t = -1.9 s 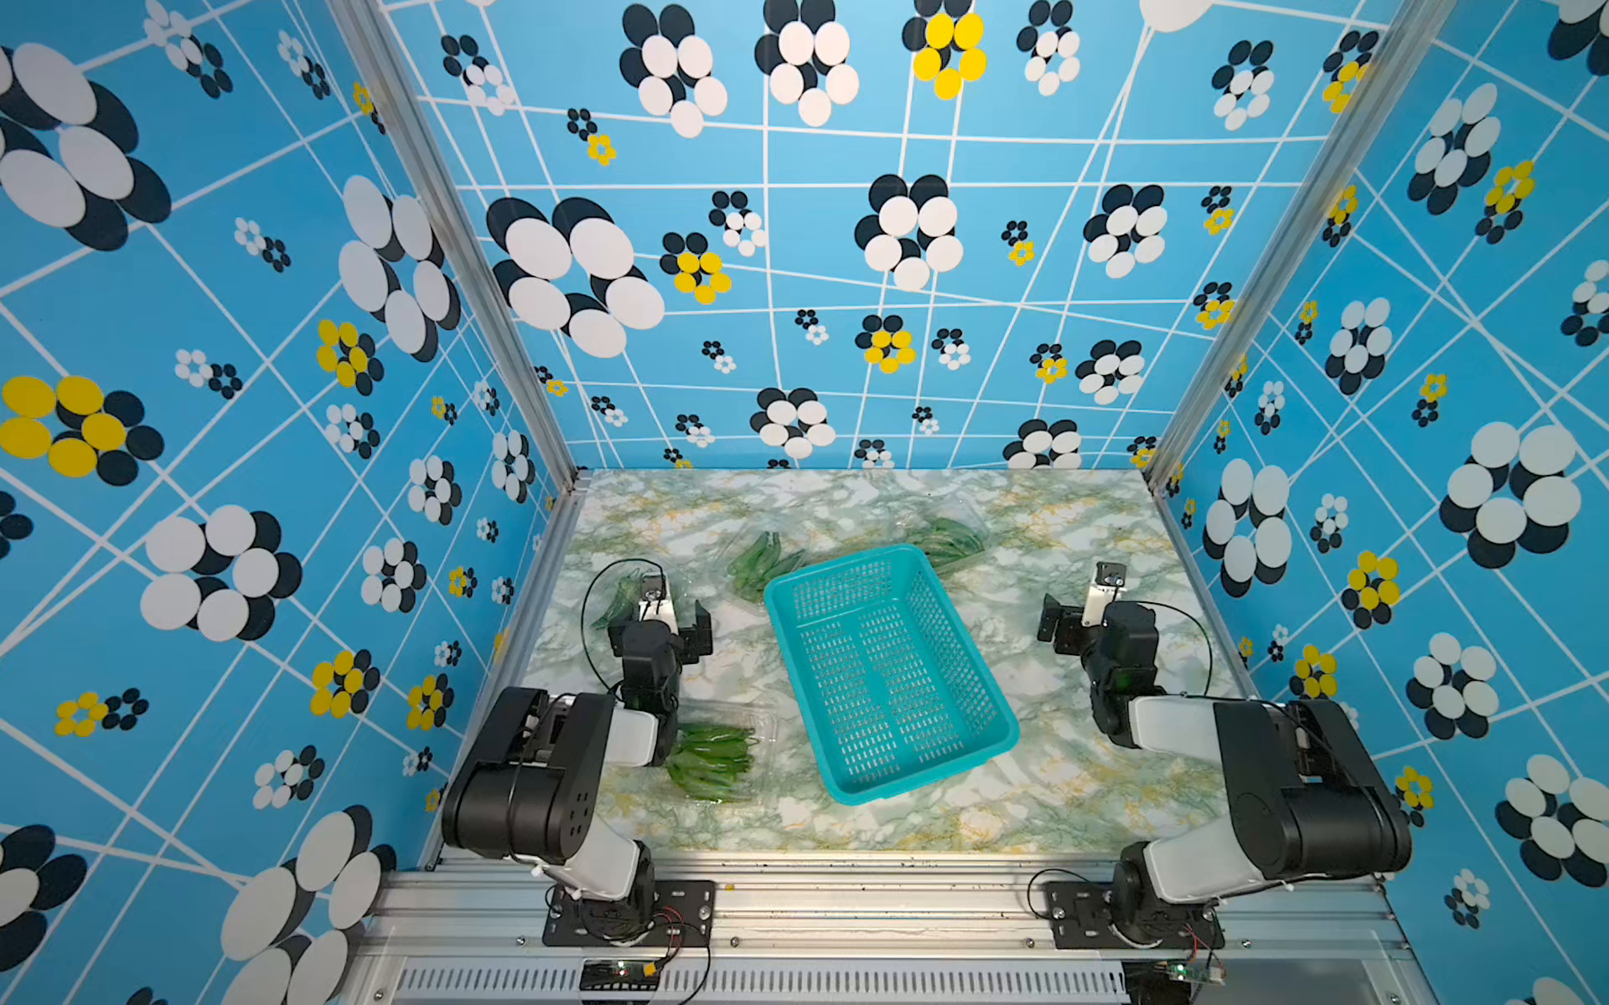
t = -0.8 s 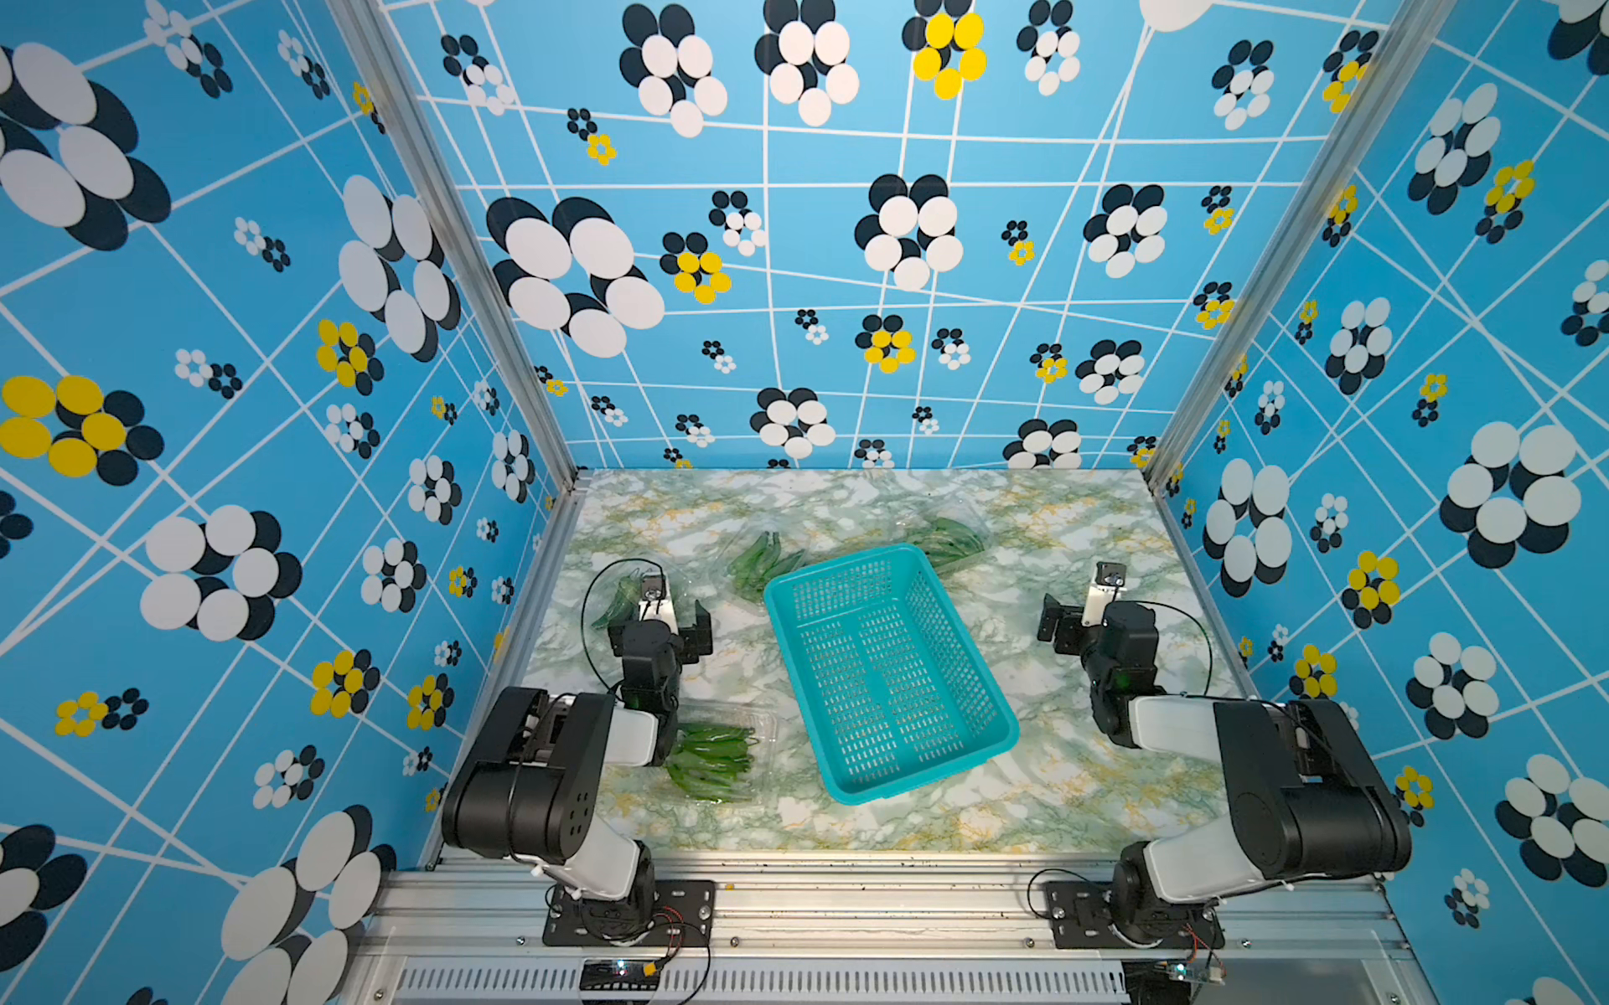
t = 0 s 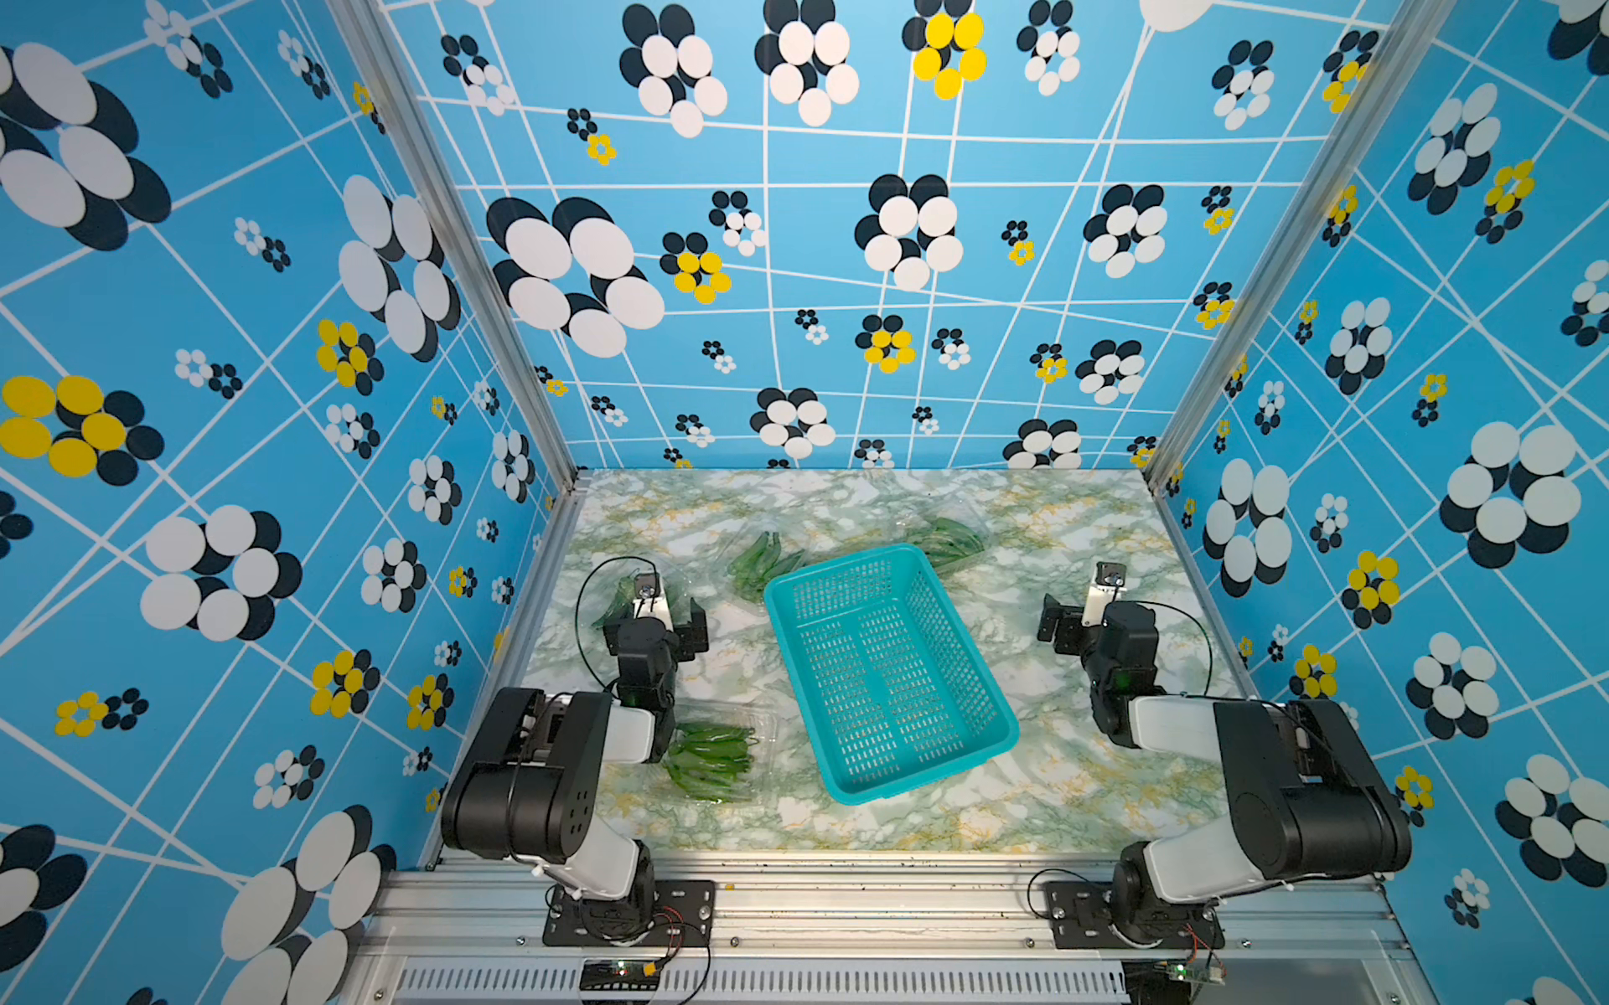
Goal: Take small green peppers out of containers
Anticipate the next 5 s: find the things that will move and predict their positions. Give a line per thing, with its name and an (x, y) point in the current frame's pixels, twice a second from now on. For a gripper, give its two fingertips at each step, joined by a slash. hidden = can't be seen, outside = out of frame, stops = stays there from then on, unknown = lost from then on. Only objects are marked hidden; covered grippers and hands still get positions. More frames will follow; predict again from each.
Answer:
teal plastic basket: (888, 668) (888, 668) (888, 668) (889, 668) (902, 664) (954, 656) (1011, 643) (1058, 626) (1088, 612) (1093, 605) (1098, 597)
clear clamshell container of peppers: (945, 540) (945, 540) (945, 540) (945, 540) (947, 537) (954, 531) (961, 523) (967, 515) stops
left gripper: (696, 603)/(699, 626) (709, 598)/(711, 623) (724, 566)/(729, 599) (749, 594)/(752, 629) (768, 613)/(771, 650) (777, 611)/(780, 648) (777, 592)/(778, 630) (772, 571)/(773, 608) (764, 564)/(765, 601) (752, 578)/(756, 616) (739, 593)/(746, 630)
right gripper: (1043, 626)/(1048, 598) (1041, 578)/(1043, 548) (976, 576)/(976, 544) (952, 615)/(950, 586) (952, 629)/(951, 608) (1011, 633)/(1012, 615) (1075, 632)/(1079, 614) (1123, 627)/(1129, 607) (1150, 615)/(1159, 593) (1146, 596)/(1158, 568) (1142, 577)/(1157, 543)

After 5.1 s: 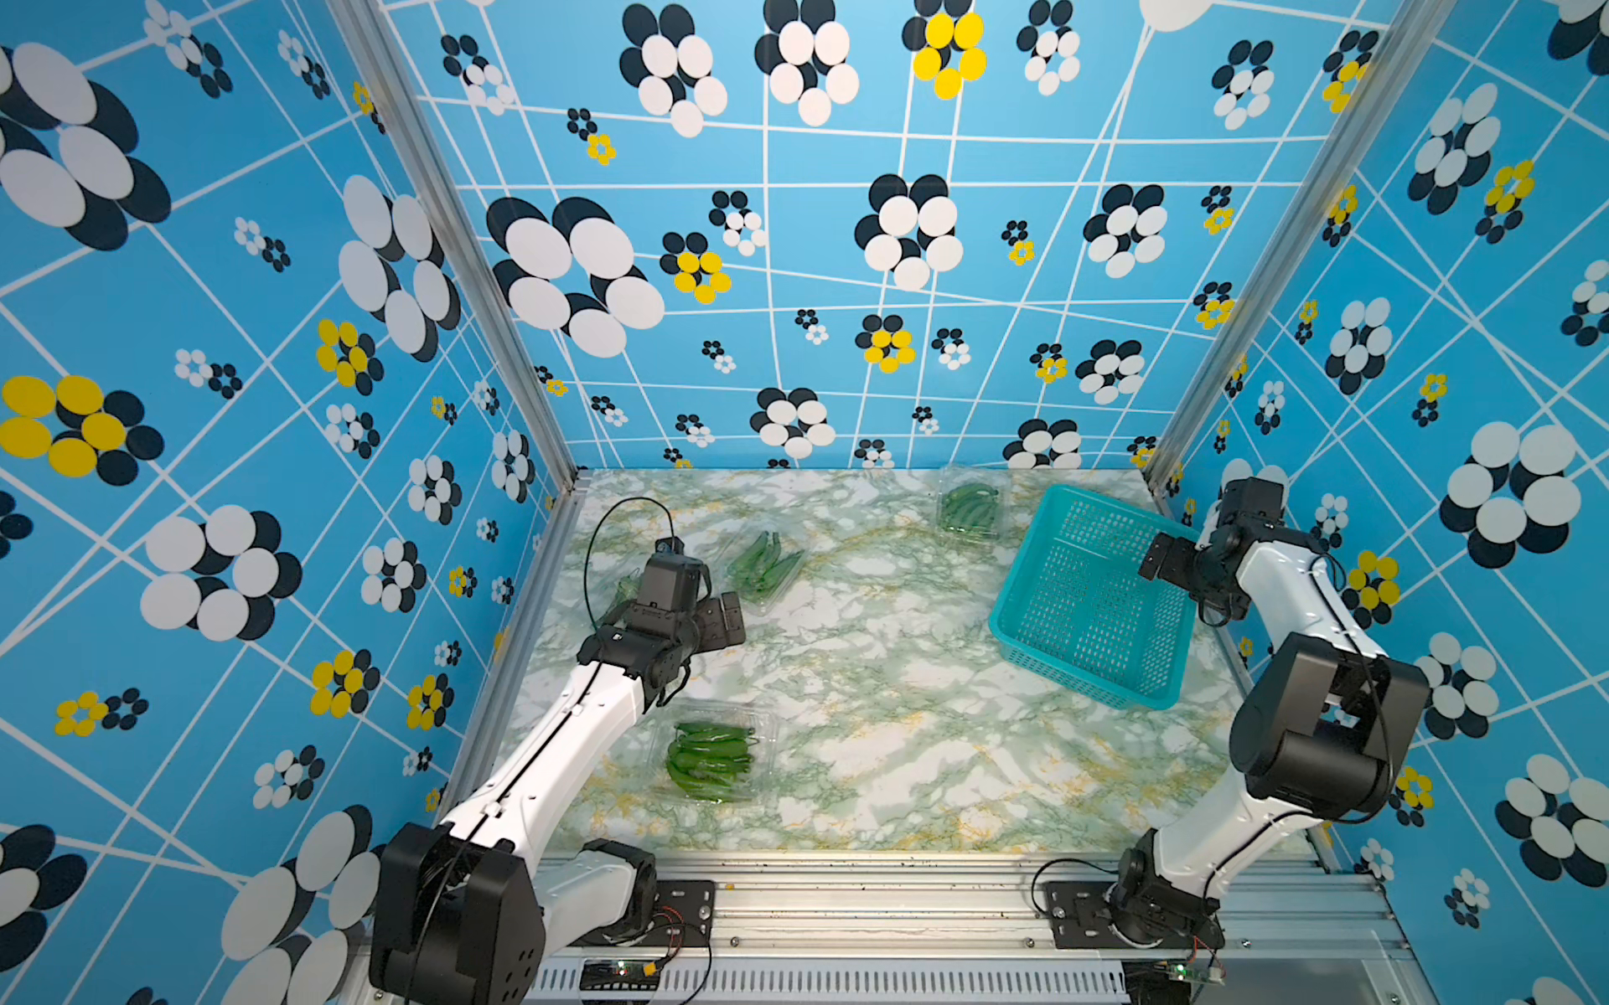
clear clamshell container of peppers: (762, 565) (762, 565) (762, 565) (762, 565) (766, 569) (813, 578) (845, 588) stops
small green pepper: (762, 560) (762, 560) (762, 560) (762, 560) (766, 564) hidden (850, 585) stops
small green pepper: (769, 565) (769, 565) (769, 565) (769, 565) (773, 569) hidden (857, 590) stops
left gripper: (737, 595)/(744, 633) (747, 572)/(753, 610) (764, 510)/(764, 545) (768, 508)/(768, 543) (775, 514)/(777, 547) (823, 545)/(826, 580) (859, 577)/(859, 610) (848, 583)/(851, 619) (787, 560)/(804, 595) (800, 548)/(820, 578) (820, 550)/(837, 575)
right gripper: (1141, 573)/(1157, 538) (1060, 571)/(1066, 533) (943, 570)/(940, 530) (869, 554)/(880, 522) (847, 550)/(861, 520) (875, 576)/(892, 544) (897, 579)/(912, 546) (890, 556)/(908, 523) (875, 550)/(895, 518) (862, 545)/(882, 513) (860, 550)/(880, 518)

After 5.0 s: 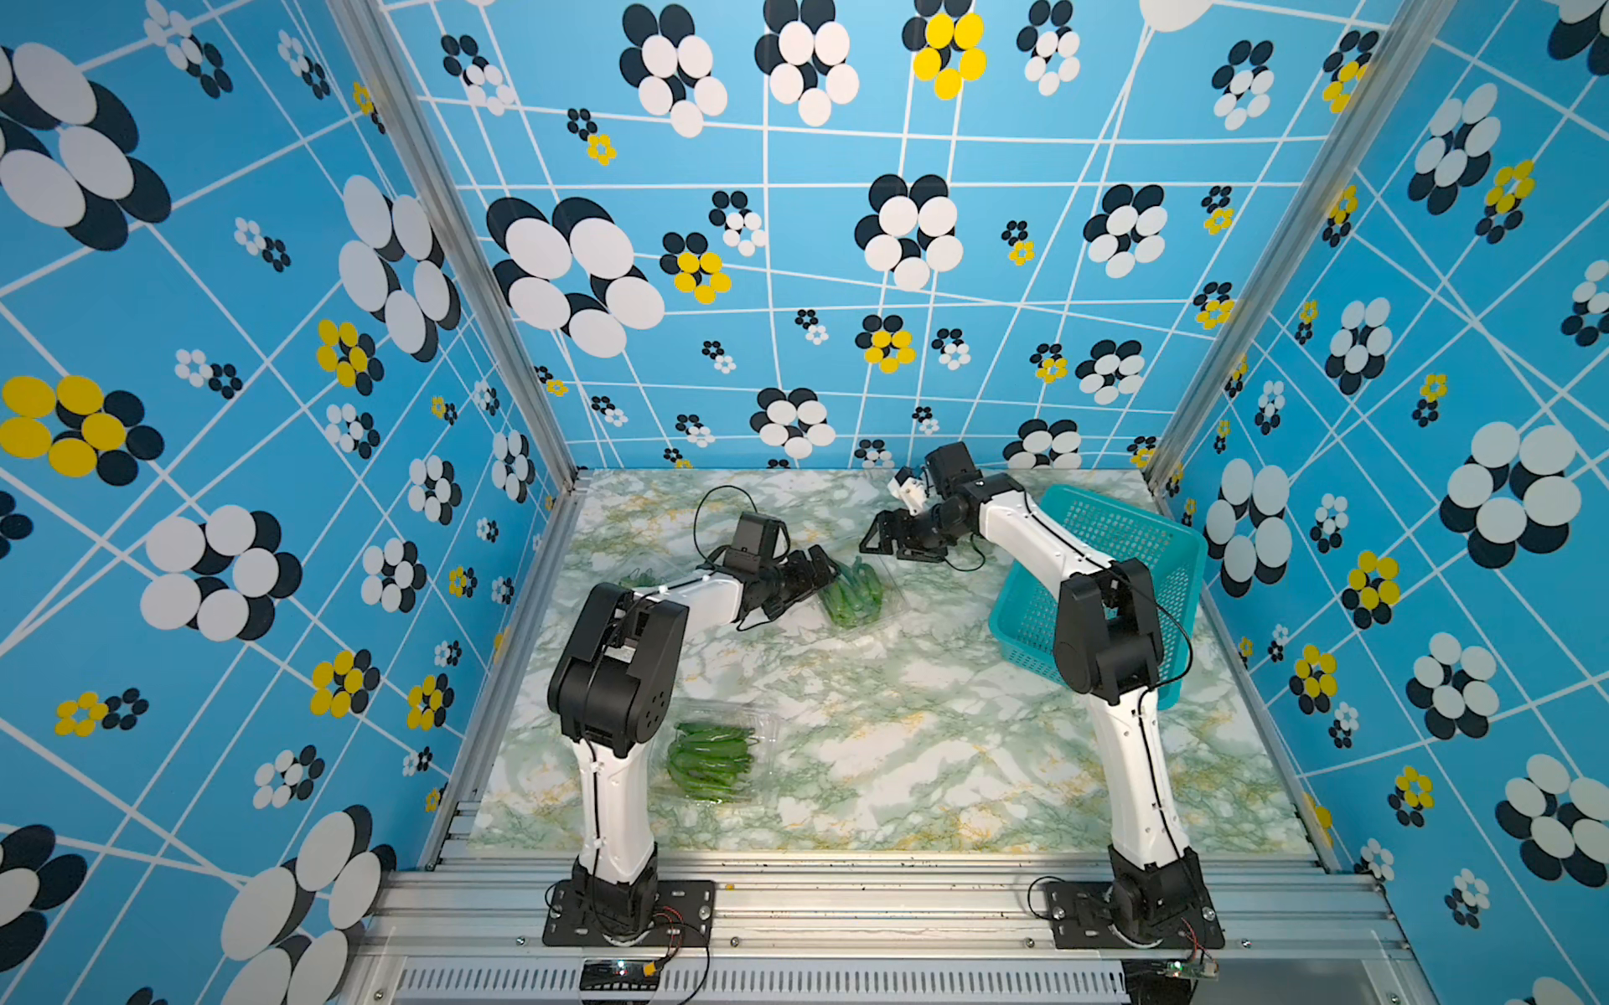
left gripper: (820, 550)/(837, 575) (852, 558)/(869, 583) (864, 577)/(882, 603) (847, 585)/(867, 613) (829, 591)/(848, 620) (825, 591)/(843, 620) (823, 574)/(842, 603) (817, 566)/(835, 594) stops
right gripper: (860, 550)/(880, 518) (868, 563)/(884, 531) (883, 585)/(898, 554) (886, 591)/(901, 559) (882, 580)/(897, 549) (878, 572)/(894, 544) (874, 569)/(891, 541) stops

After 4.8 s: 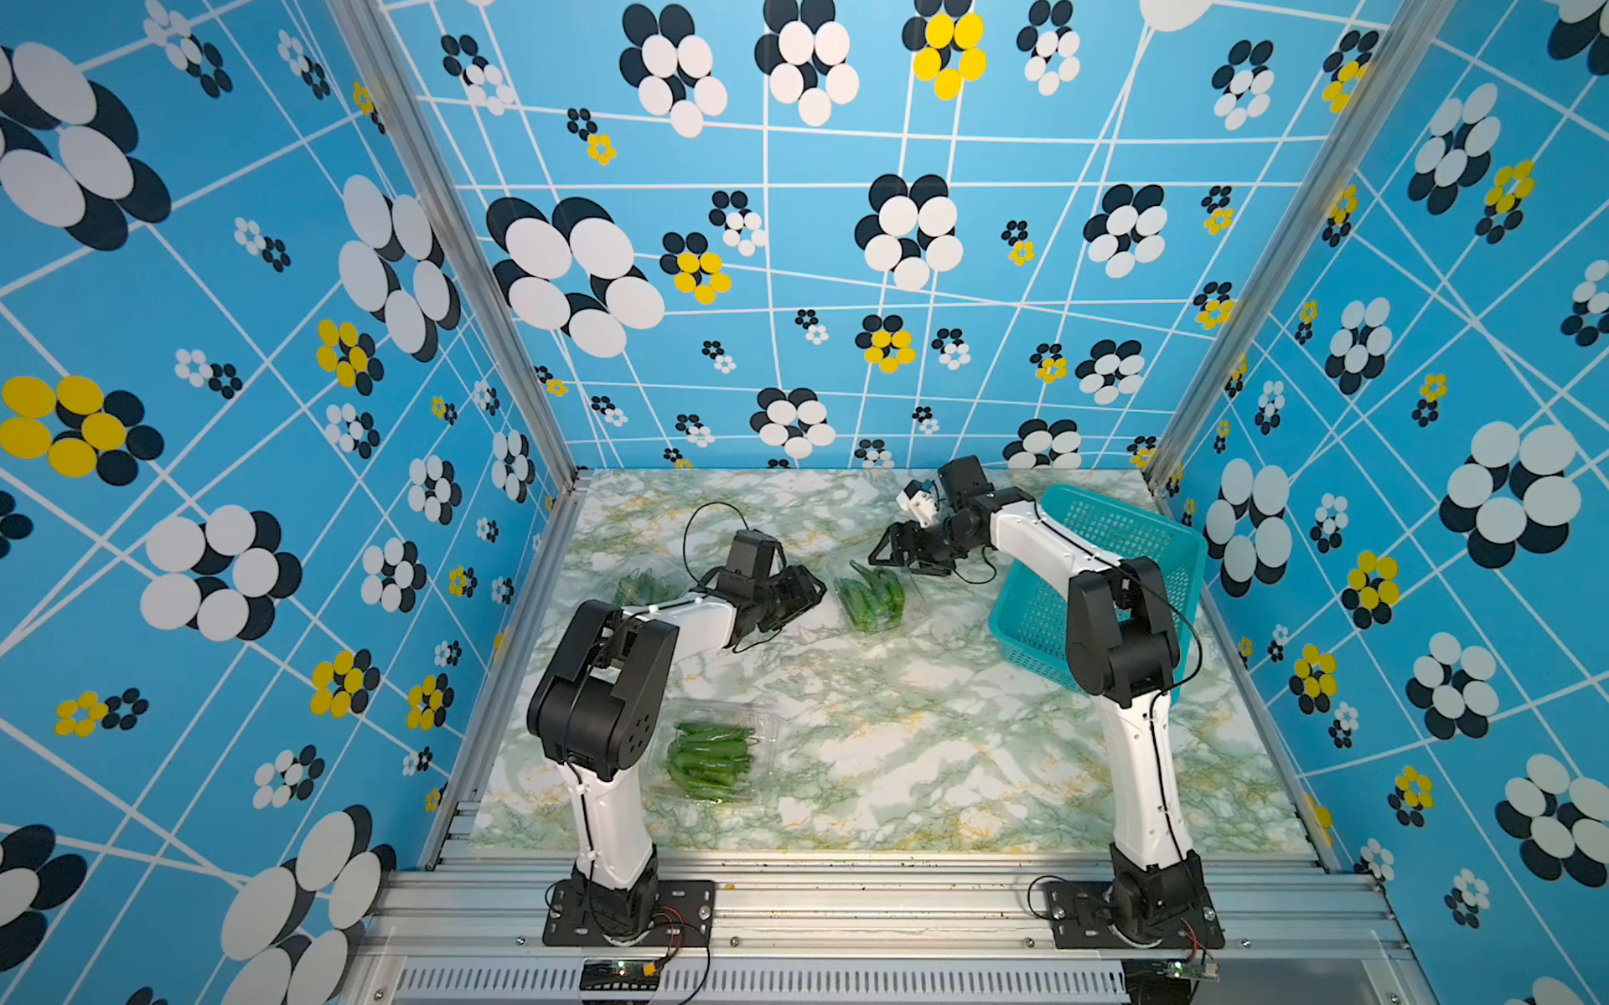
right gripper: (867, 560)/(885, 533) (866, 563)/(884, 535) (865, 565)/(882, 538) (865, 563)/(882, 535) (867, 547)/(884, 519) (888, 541)/(900, 515) (867, 572)/(870, 548) (844, 602)/(839, 581) (837, 617)/(827, 598) stops

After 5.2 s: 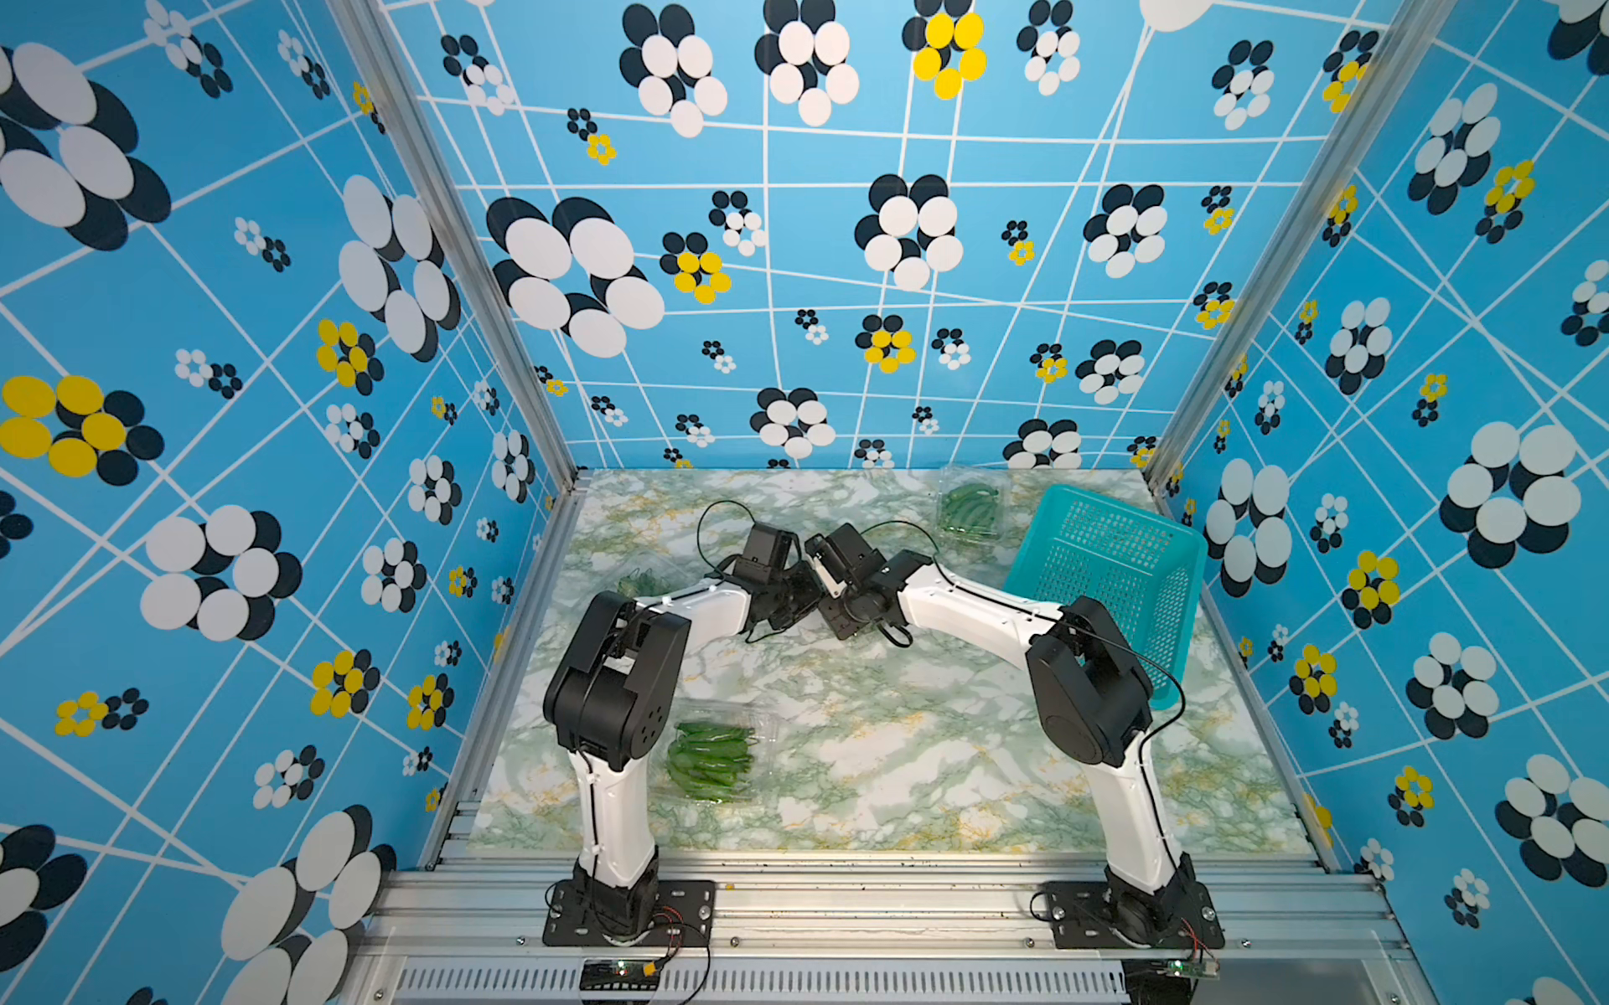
right gripper: (837, 621)/(830, 608) (837, 618)/(832, 608) (843, 594)/(838, 582) (861, 569)/(856, 552) (887, 544)/(880, 521) (894, 539)/(886, 514) (880, 558)/(873, 533) (867, 578)/(859, 553) (861, 596)/(852, 575) stops

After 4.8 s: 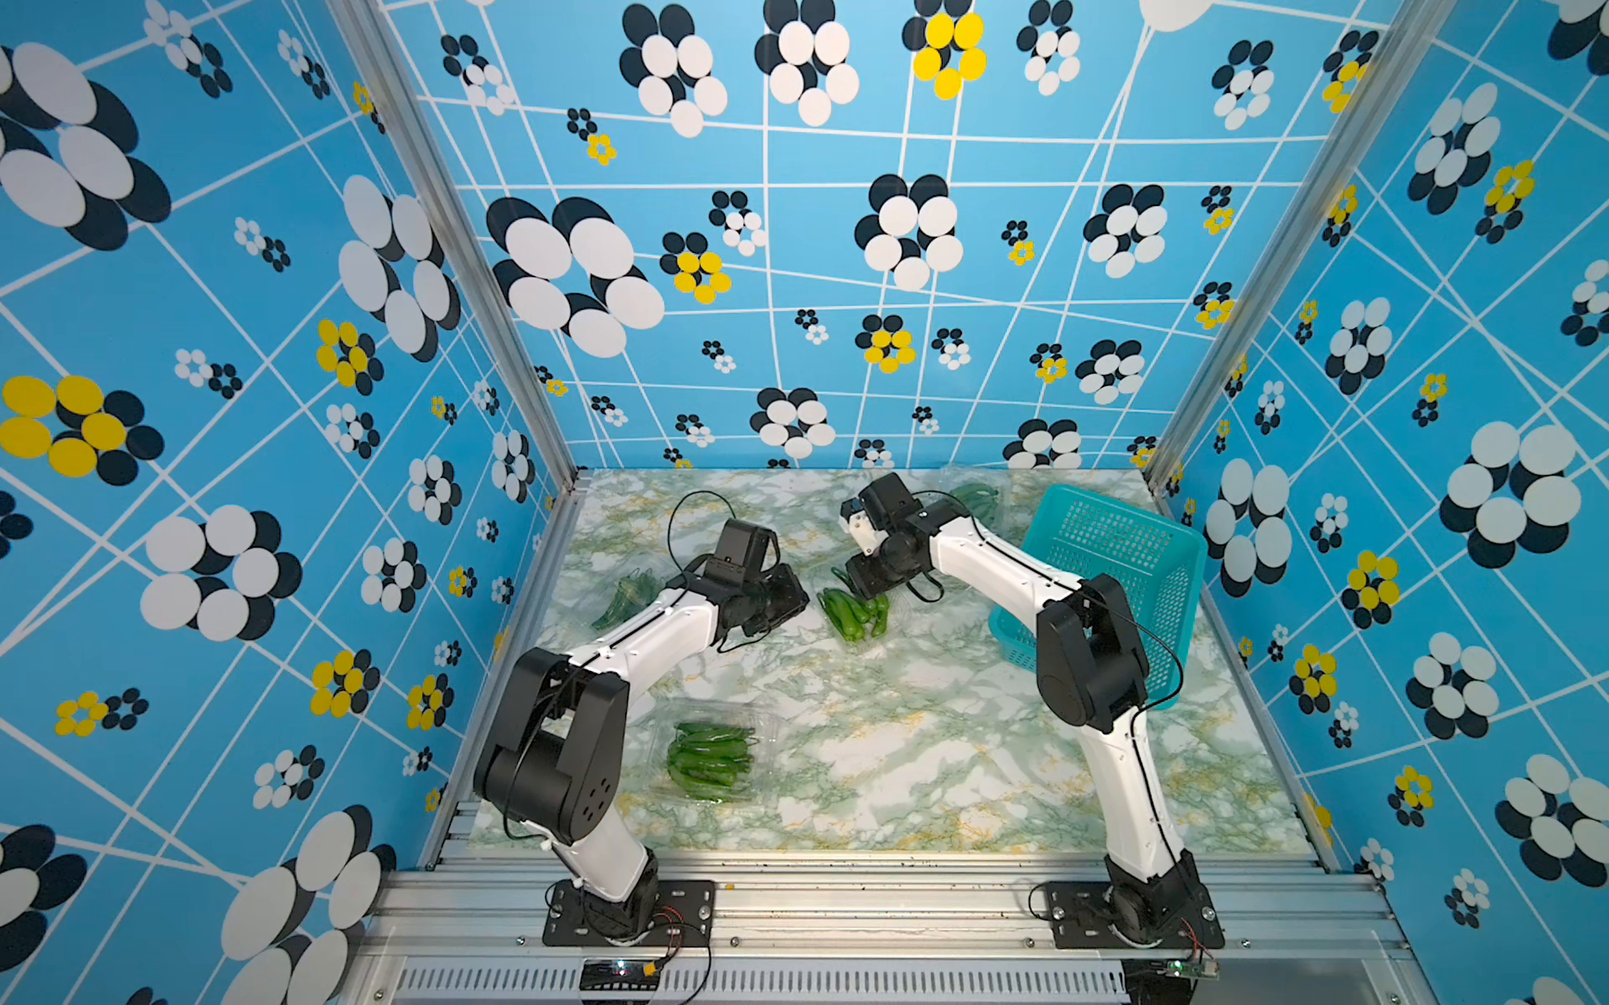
small green pepper: (857, 598) (857, 598) (859, 601) (860, 600) (958, 594) (1056, 588) (1063, 618) (1043, 621) (1043, 621) hidden hidden
small green pepper: (865, 603) (865, 603) (866, 604) (868, 603) (964, 598) (1061, 593) (1071, 626) (1069, 631) (1069, 631) hidden hidden
left gripper: (792, 573)/(809, 603) (790, 571)/(807, 601) (789, 570)/(807, 600) (789, 570)/(807, 600) (818, 565)/(832, 595) (847, 560)/(857, 590) (862, 583)/(865, 616) (862, 583)/(865, 616) (825, 595)/(825, 628) (812, 600)/(814, 633) (812, 600)/(814, 633)
right gripper: (857, 598)/(845, 578) (857, 600)/(845, 580) (859, 602)/(849, 587) (860, 600)/(852, 590) (957, 589)/(952, 578) (1053, 578)/(1051, 565) (1061, 605)/(1056, 593) (1038, 585)/(1043, 553) (872, 590)/(865, 560) (847, 611)/(835, 585) (845, 618)/(832, 593)

